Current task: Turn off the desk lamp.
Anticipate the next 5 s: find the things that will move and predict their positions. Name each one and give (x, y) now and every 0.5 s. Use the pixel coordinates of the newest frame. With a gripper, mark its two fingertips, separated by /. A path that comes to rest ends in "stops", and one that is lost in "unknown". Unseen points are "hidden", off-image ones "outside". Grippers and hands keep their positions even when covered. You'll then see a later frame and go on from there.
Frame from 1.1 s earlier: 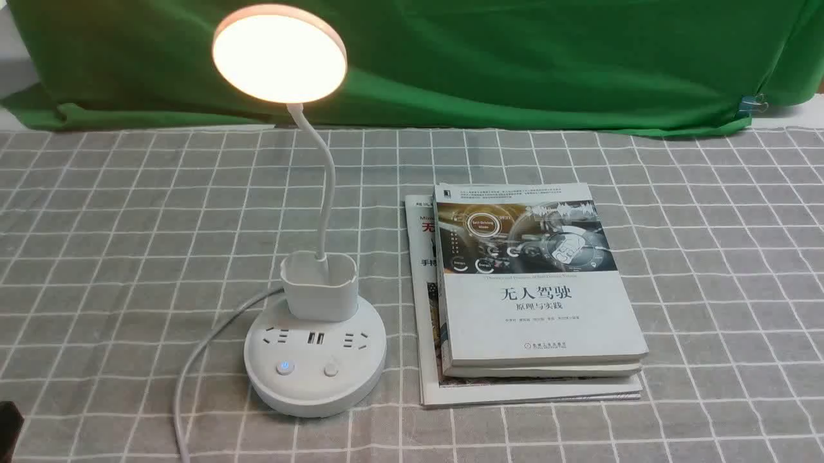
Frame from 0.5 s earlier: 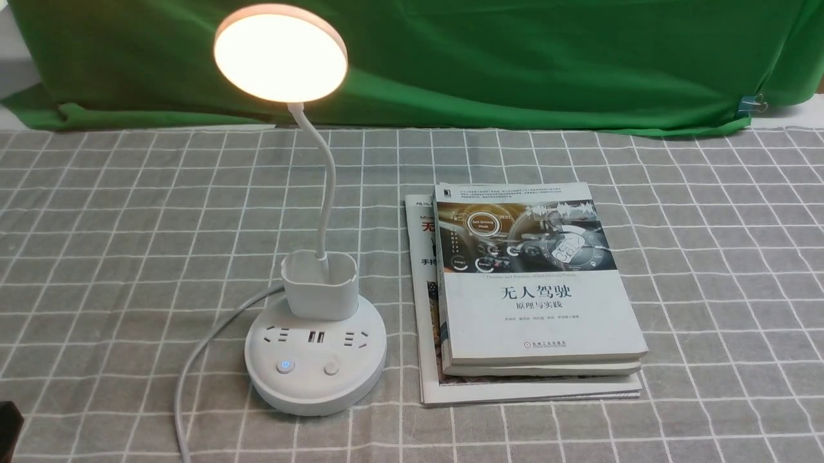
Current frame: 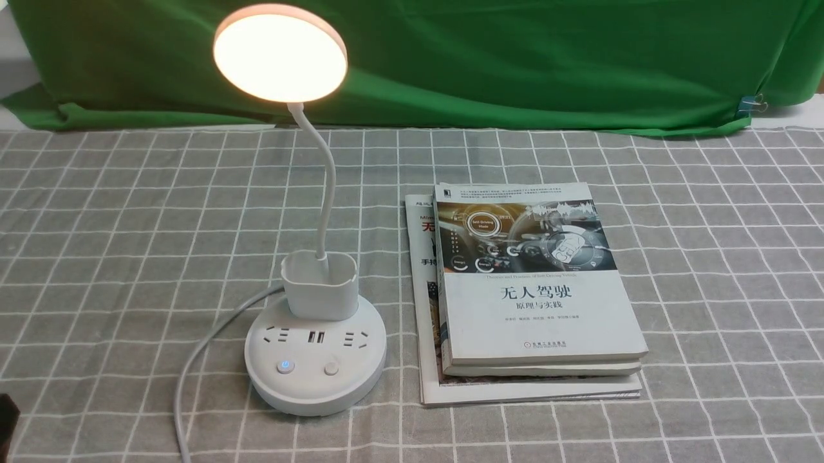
robot's left gripper: outside outside (39, 355)/(41, 355) (215, 384)/(217, 384) (330, 370)/(332, 370) (339, 364)/(341, 365) (340, 375)/(342, 375) (332, 342)/(334, 342) (336, 368)/(338, 368) (336, 341)/(338, 341) (337, 369)/(339, 369)

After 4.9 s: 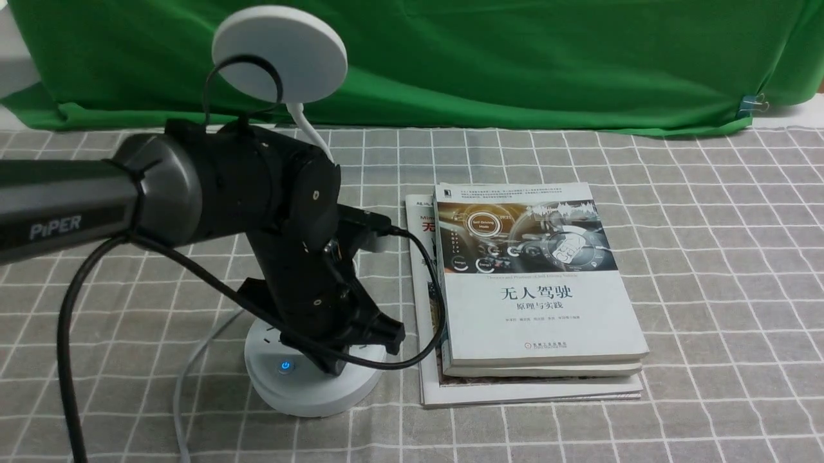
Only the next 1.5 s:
robot's left gripper: (337, 370)/(339, 371) (305, 363)/(307, 364) (243, 341)/(245, 342) (215, 346)/(217, 348)

